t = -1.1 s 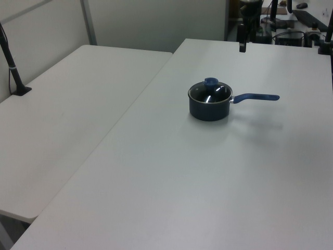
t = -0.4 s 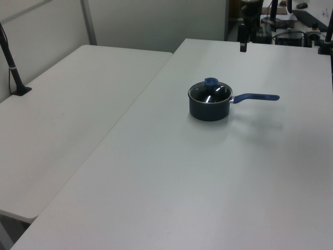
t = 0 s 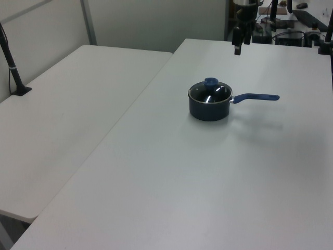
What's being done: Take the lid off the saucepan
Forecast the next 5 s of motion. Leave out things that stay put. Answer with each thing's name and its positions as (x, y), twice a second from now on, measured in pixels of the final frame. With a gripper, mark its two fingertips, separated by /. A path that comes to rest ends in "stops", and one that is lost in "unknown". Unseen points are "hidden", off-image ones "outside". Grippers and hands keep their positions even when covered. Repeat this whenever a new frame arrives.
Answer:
glass lid with blue knob: (210, 91) (210, 91) (210, 91) (210, 91) (210, 91) (209, 92) (208, 89) (216, 76) (234, 69) (244, 73) (245, 78)
gripper: (246, 45)/(237, 55) (233, 59)/(224, 69) (219, 72)/(210, 81) (213, 77)/(203, 87) (213, 78)/(203, 88) (212, 83)/(204, 90) (211, 81)/(204, 88) (216, 65)/(209, 72) (241, 57)/(235, 63) (247, 68)/(242, 75) (249, 70)/(243, 78)

